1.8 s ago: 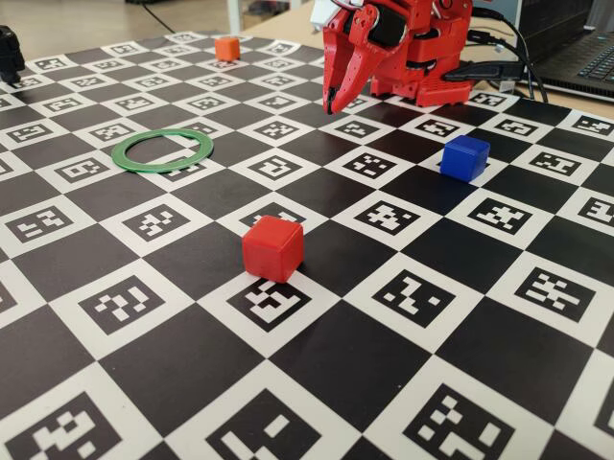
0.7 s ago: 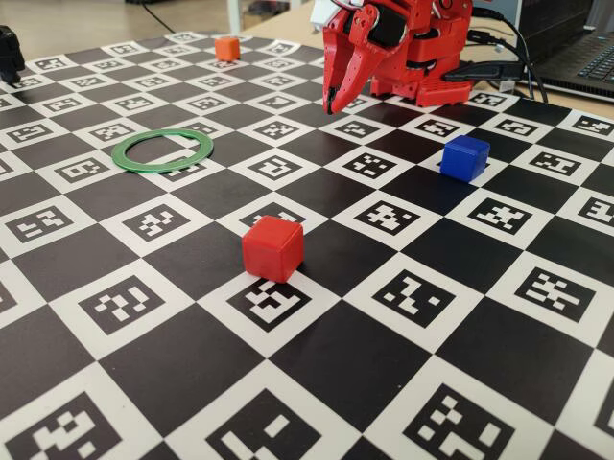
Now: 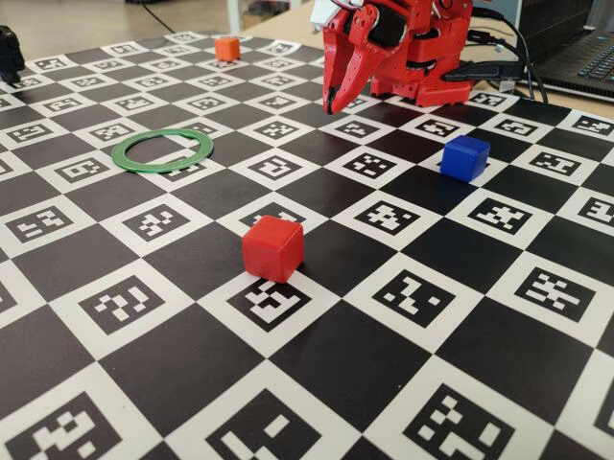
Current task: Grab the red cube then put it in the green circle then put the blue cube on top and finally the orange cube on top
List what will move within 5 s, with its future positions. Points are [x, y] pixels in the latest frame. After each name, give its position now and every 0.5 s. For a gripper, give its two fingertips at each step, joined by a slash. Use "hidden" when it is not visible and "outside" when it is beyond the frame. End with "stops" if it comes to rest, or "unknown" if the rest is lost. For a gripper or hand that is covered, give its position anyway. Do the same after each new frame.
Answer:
red robot gripper: [333, 112]/[327, 113] [333, 112]/[327, 113] [333, 112]/[327, 113] [333, 112]/[327, 113] [341, 114]/[334, 115] [339, 113]/[333, 114] [328, 37]/[323, 37] outside [317, 18]/[342, 18] [287, 80]/[332, 73] [241, 165]/[305, 145]

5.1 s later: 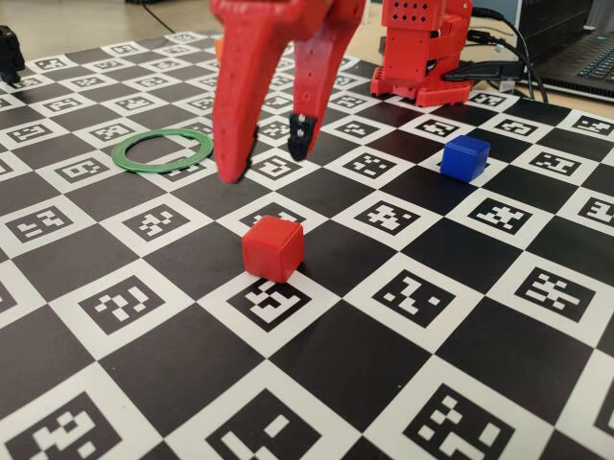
red cube: [272, 249] [272, 249] [272, 249] [273, 250] [277, 248] [258, 206] [220, 137] [189, 82] [185, 83] [179, 88] [169, 110]
red robot gripper: [231, 182]/[298, 159] [232, 253]/[294, 221] [225, 276]/[290, 240] [235, 280]/[290, 246] [253, 276]/[292, 248] [236, 229]/[272, 208] [196, 153]/[237, 141] [164, 93]/[207, 88] [162, 94]/[202, 89] [157, 99]/[196, 95] [146, 122]/[185, 118]

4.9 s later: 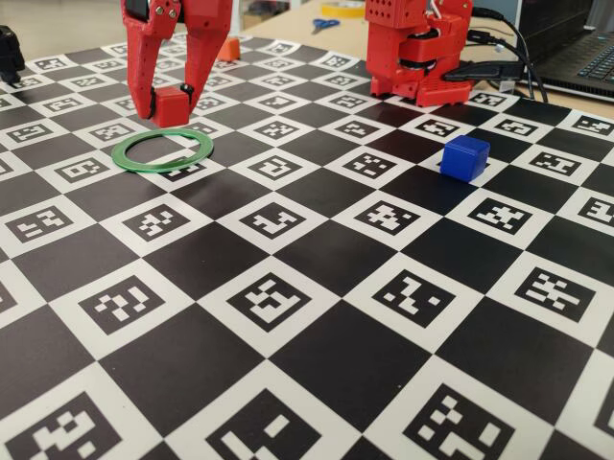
red cube: [169, 106] [169, 126] [172, 134] [164, 133] stops
red robot gripper: [146, 118]/[185, 114] [146, 139]/[183, 133] [149, 146]/[187, 139] [141, 144]/[181, 138] [141, 144]/[181, 138] [127, 129]/[183, 126] [115, 117]/[185, 117] outside outside outside [474, 91]/[508, 89]

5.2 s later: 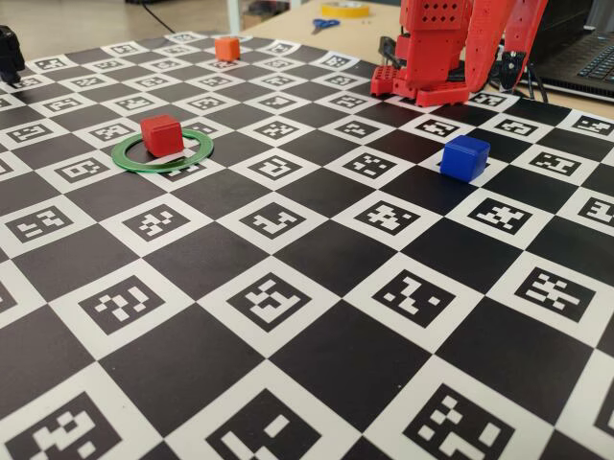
blue cube: [464, 158] [464, 158] [464, 158] [464, 158] [464, 158] [464, 158] [457, 153] [439, 134] [372, 63] [243, 23] [164, 28]
red robot gripper: [474, 91]/[508, 89] [481, 133]/[509, 126] [457, 160]/[493, 147] [441, 170]/[482, 153] [438, 174]/[477, 157] [449, 176]/[477, 158] [442, 169]/[469, 152] [422, 148]/[450, 133] [354, 75]/[387, 61] [219, 32]/[260, 26] [137, 37]/[186, 34]

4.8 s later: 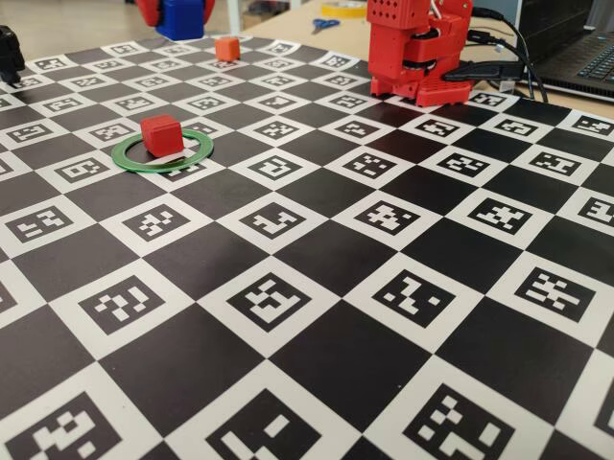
blue cube: [179, 17] [140, 43] [143, 74] [143, 93] [153, 100] [157, 103] stops
red robot gripper: [153, 26]/[201, 24] [113, 53]/[163, 49] [118, 85]/[164, 77] [119, 103]/[163, 95] [129, 112]/[171, 102] [133, 115]/[176, 104] [129, 116]/[177, 105] [111, 95]/[176, 88] [85, 58]/[175, 58] outside outside

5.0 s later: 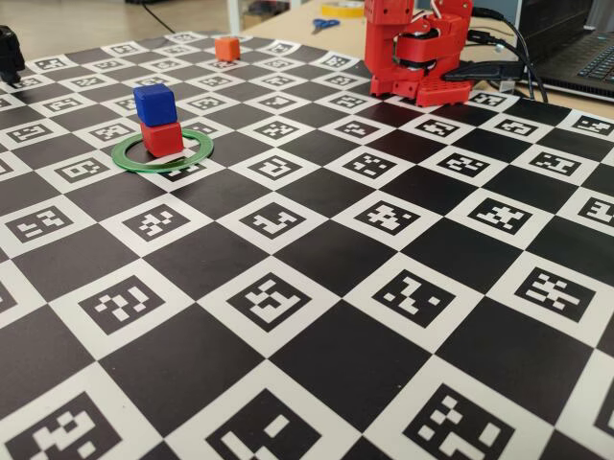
red robot gripper: outside outside outside outside [209, 8]/[253, 18] [207, 22]/[249, 31] [204, 36]/[245, 44] [205, 44]/[243, 52] [211, 49]/[243, 55] [220, 51]/[242, 57] outside

